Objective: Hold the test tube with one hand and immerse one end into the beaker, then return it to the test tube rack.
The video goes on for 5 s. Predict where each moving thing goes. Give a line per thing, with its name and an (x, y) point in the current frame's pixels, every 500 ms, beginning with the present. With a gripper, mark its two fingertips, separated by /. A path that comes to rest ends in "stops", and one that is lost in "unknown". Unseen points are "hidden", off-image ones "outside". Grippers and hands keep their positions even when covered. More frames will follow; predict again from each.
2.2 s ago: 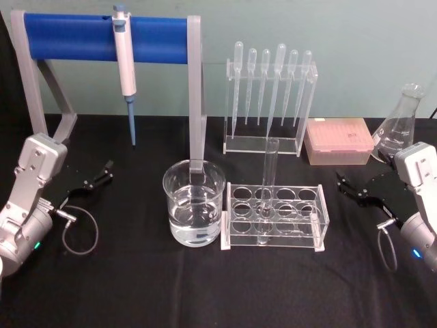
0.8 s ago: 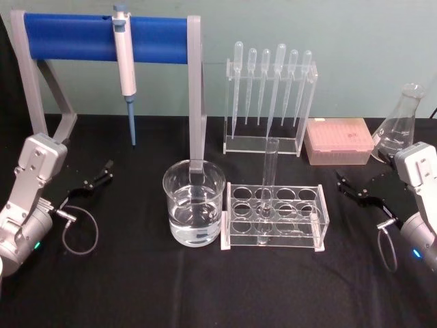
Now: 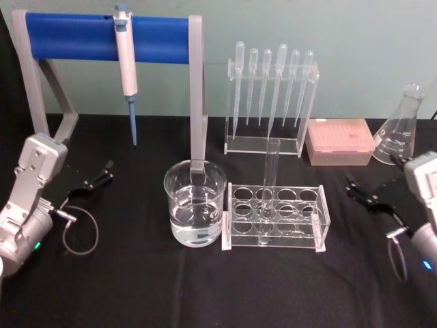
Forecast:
glass test tube: (268, 191) (268, 191) (268, 191) (268, 191) (268, 191) (271, 185) (273, 177) (274, 166) (274, 157) stops
robot's right gripper: (349, 179)/(390, 157) (333, 198)/(375, 173) (263, 185)/(298, 158) (247, 172)/(276, 153) (249, 171)/(270, 157) (256, 165)/(264, 160) (258, 147)/(266, 141) (257, 135)/(264, 128) stops

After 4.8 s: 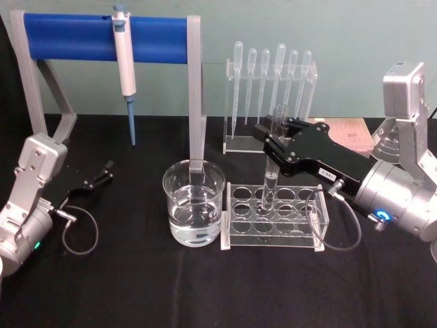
glass test tube: (274, 157) (274, 157) (274, 157) (274, 157) (257, 150) (227, 139) (201, 137) (196, 171) (197, 180) stops
robot's right gripper: (258, 133)/(266, 127) (258, 133)/(266, 127) (258, 133)/(266, 127) (258, 133)/(266, 127) (256, 132)/(264, 125) (212, 101)/(220, 93) (181, 114)/(188, 106) (177, 149)/(184, 141) (179, 159)/(186, 152) stops

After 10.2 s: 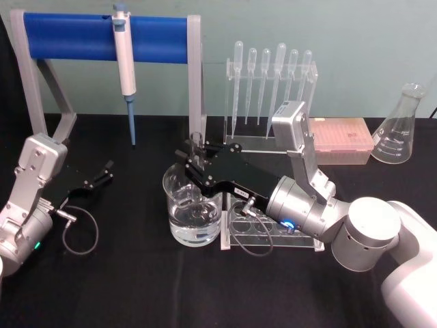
glass test tube: (197, 180) (197, 180) (197, 180) (197, 180) (197, 180) (203, 173) (237, 148) (271, 123) (278, 160) (270, 174) (266, 188)
robot's right gripper: (179, 158)/(186, 151) (179, 158)/(186, 151) (179, 158)/(186, 151) (179, 158)/(186, 151) (179, 158)/(186, 151) (178, 148)/(185, 140) (184, 82)/(192, 73) (257, 102)/(266, 94) (262, 139)/(271, 132) (255, 151)/(263, 144) (249, 166)/(257, 159)

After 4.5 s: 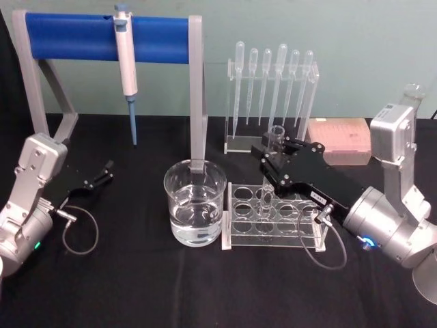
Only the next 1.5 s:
glass test tube: (270, 174) (266, 188) (262, 194) (258, 196)
robot's right gripper: (255, 151)/(263, 144) (249, 166)/(257, 159) (243, 177)/(254, 164) (260, 198)/(288, 172)

